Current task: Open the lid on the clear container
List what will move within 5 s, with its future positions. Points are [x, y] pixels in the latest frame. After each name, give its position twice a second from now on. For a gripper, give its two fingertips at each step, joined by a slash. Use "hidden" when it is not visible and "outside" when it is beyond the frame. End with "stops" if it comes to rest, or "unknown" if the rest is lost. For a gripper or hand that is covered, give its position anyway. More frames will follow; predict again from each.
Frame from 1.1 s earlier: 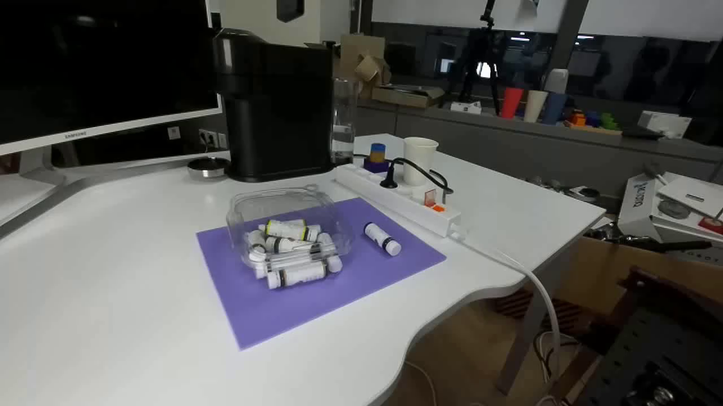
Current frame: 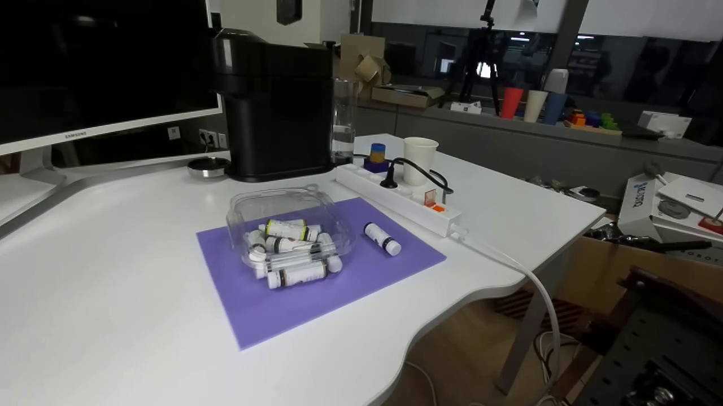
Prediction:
clear plastic container lid: [287, 223] [287, 223] [287, 223] [287, 223] [287, 223] [287, 223] [287, 223] [287, 223] [287, 223] [276, 216] [262, 206]
black robot gripper: [207, 0]/[288, 24] [258, 33]/[335, 44] [298, 63]/[352, 61] [305, 80]/[354, 78] [313, 104]/[358, 101] [306, 122]/[347, 120] [294, 146]/[334, 146] [293, 171]/[330, 169] [289, 183]/[326, 183] [277, 177]/[315, 176] [263, 166]/[302, 163]

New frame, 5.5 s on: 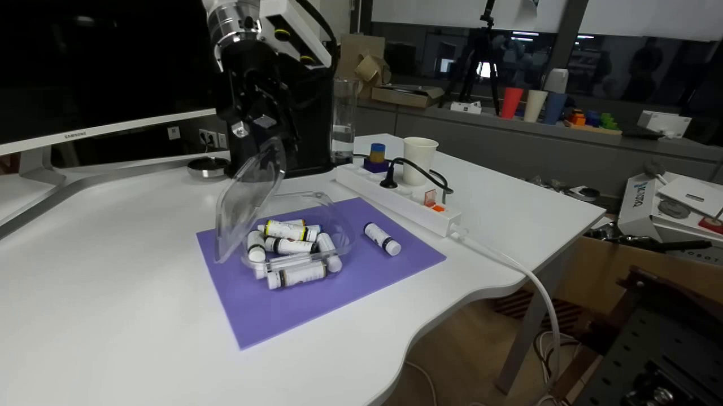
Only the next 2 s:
clear plastic container lid: [249, 197] [232, 189] [208, 184] [147, 267] [148, 279]
black robot gripper: [250, 155]/[290, 150] [211, 148]/[248, 137] [179, 136]/[215, 118] [164, 101]/[203, 81] [197, 88]/[238, 72]

